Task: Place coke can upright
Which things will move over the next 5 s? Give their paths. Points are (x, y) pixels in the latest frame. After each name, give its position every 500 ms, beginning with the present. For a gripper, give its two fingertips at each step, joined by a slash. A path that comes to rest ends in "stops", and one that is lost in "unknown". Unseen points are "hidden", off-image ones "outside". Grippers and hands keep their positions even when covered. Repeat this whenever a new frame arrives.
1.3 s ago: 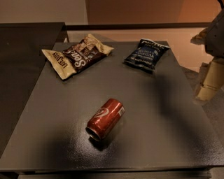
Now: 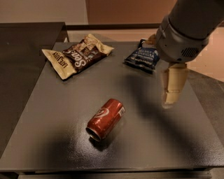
red coke can: (105, 119) (105, 119) (105, 119) (105, 119) (105, 119) (105, 119) (105, 119) (105, 115) (104, 100) (103, 83) (103, 75)
robot gripper: (167, 106)/(144, 43) (151, 116)/(116, 53) (141, 128)/(95, 69) (134, 139)/(82, 84) (131, 142)/(79, 94) (126, 143)/(80, 104) (117, 138)/(87, 111) (111, 131)/(91, 110) (108, 115)/(92, 93) (104, 97)/(92, 75) (101, 88)/(94, 65)

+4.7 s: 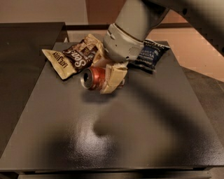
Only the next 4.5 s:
red coke can: (103, 79) (103, 73) (106, 72) (109, 75) (112, 77) (115, 83) (116, 87) (117, 88) stops
robot gripper: (103, 92)/(92, 70) (101, 85)/(95, 62) (102, 84)/(99, 61) (105, 86)/(103, 63) (109, 87)/(108, 65) (111, 92)/(112, 70) (112, 96)/(114, 74) (113, 98)/(115, 76) stops

